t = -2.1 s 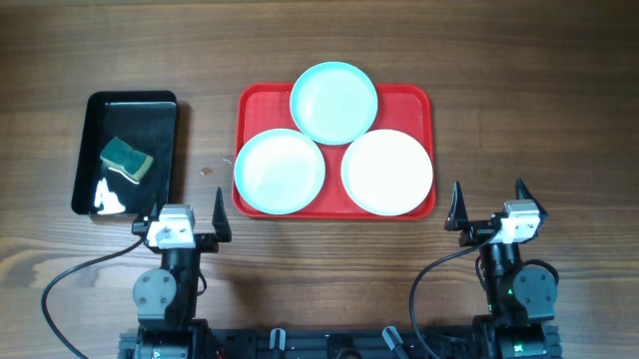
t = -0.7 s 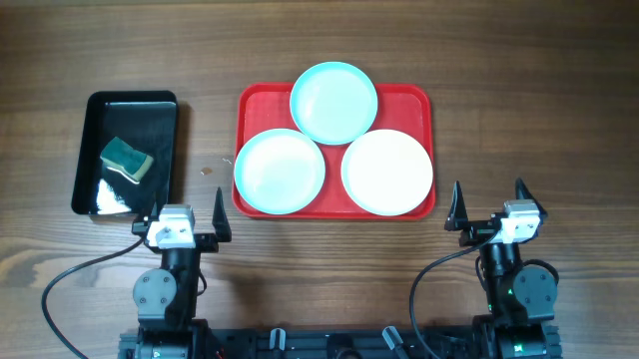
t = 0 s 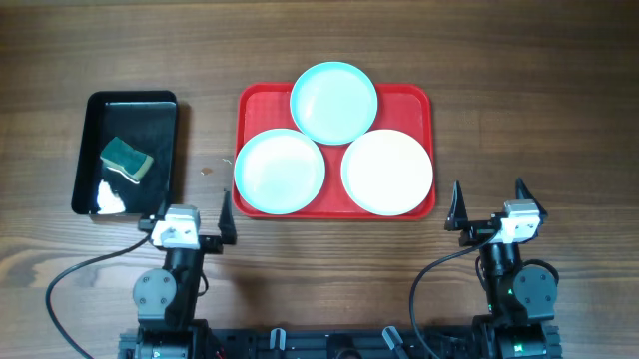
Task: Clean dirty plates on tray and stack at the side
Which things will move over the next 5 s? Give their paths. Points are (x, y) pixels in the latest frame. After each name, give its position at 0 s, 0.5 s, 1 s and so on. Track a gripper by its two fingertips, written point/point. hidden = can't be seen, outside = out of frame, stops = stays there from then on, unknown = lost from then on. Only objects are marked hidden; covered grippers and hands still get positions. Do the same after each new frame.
robot's left gripper: (172, 187)/(227, 192) (224, 186)/(271, 217) (226, 184)/(274, 220) (188, 173)/(246, 195) (196, 150)/(251, 174) (161, 154)/(219, 157) (161, 155)/(217, 155) (127, 139)/(178, 113) (115, 186)/(142, 142) (119, 206)/(143, 161) (112, 184)/(136, 141)

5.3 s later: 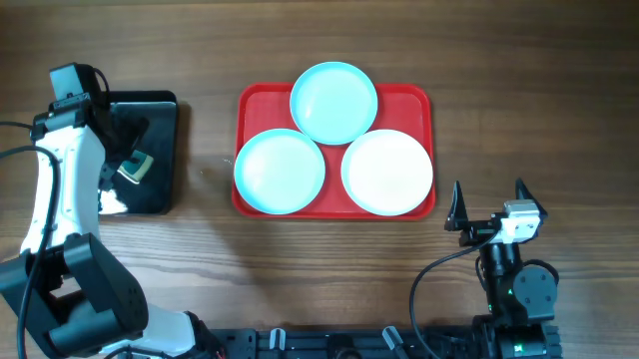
robot's left gripper: (110, 175)/(135, 132) (107, 173)/(131, 133) (114, 167)/(135, 129) (119, 173)/(141, 135) (122, 173)/(141, 140) (124, 178)/(144, 144) (127, 164)/(130, 160) (120, 166)/(128, 152) (118, 183)/(138, 145) (134, 170)/(150, 137) (146, 162)/(148, 159)

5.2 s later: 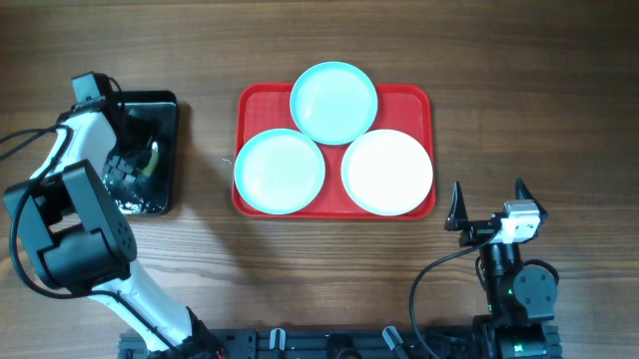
green and yellow sponge: (137, 161) (137, 163) (140, 161) (141, 159) (139, 158) (142, 158) (145, 156) (132, 143) (119, 131) (108, 118) (176, 135)
robot's left gripper: (140, 171)/(156, 136) (128, 156)/(128, 155) (140, 174)/(156, 141) (136, 171)/(155, 133) (130, 164)/(137, 150) (144, 159)/(152, 142) (147, 149)/(147, 149) (121, 134)/(122, 133) (119, 126)/(119, 125) (135, 149)/(135, 149) (206, 116)/(207, 116)

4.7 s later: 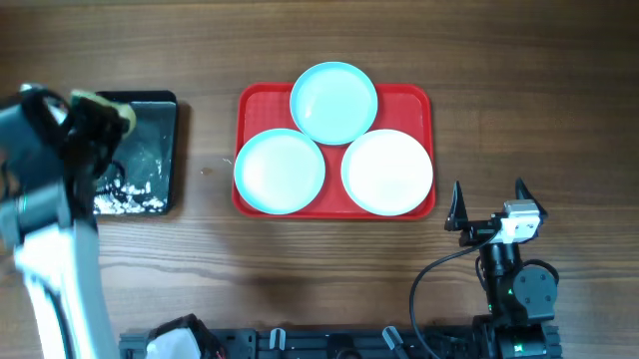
green and yellow sponge: (104, 113) (224, 150) (299, 176) (295, 175) stops
robot's left gripper: (115, 111)/(115, 111) (277, 141)/(277, 141) (301, 173)/(306, 171) (253, 153)/(296, 133) (248, 161)/(292, 140) (248, 160)/(292, 139) (248, 160)/(293, 139) (239, 164)/(285, 143) (236, 166)/(282, 145) (236, 171)/(281, 151) (239, 180)/(284, 160)
robot's right gripper: (458, 183)/(515, 180) (458, 183)/(515, 180) (458, 183)/(515, 180) (459, 179)/(516, 175) (479, 186)/(509, 165) (431, 91)/(474, 86) (346, 121)/(385, 125) (323, 143)/(341, 142) (320, 155)/(332, 151) stops

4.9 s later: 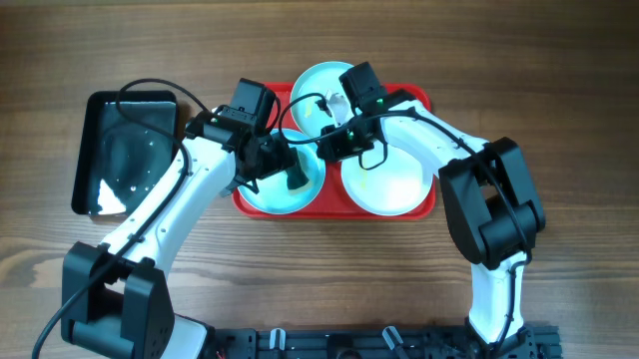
green and yellow sponge: (295, 173) (296, 173) (298, 175) (301, 174) (307, 173) (309, 172) (310, 171) (299, 173) hidden (284, 174) (264, 175)
robot's left gripper: (239, 180)/(284, 160) (242, 184)/(286, 165) (268, 182)/(298, 170) (277, 174)/(307, 161) (285, 174)/(315, 162) (303, 170)/(320, 164) (308, 168)/(315, 166) (287, 173)/(287, 173) (248, 160)/(248, 160) (292, 172)/(292, 172) (253, 173)/(253, 173)

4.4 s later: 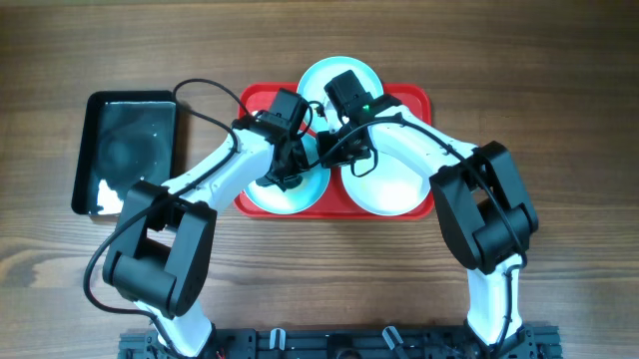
green and yellow sponge: (289, 174) (268, 175) (255, 177) (273, 182) hidden hidden (174, 171) stops
light blue plate: (286, 172) (284, 172) (283, 172) (284, 172) (284, 172) (289, 148) (288, 118) (281, 107) (274, 118) (373, 102) (472, 86)
robot's left gripper: (291, 172)/(291, 172) (261, 173)/(261, 173) (246, 165)/(246, 165) (273, 179)/(273, 179) (243, 163)/(243, 163) (190, 151)/(190, 151) (170, 164)/(170, 164) stops
robot's right gripper: (325, 161)/(325, 161) (325, 161)/(325, 161) (324, 162)/(324, 162) (324, 162)/(324, 162) (324, 161)/(324, 161) (331, 125)/(332, 125) (307, 82)/(308, 82) (292, 76)/(292, 76) (314, 92)/(314, 92) (494, 63)/(494, 63) (513, 104)/(513, 104)

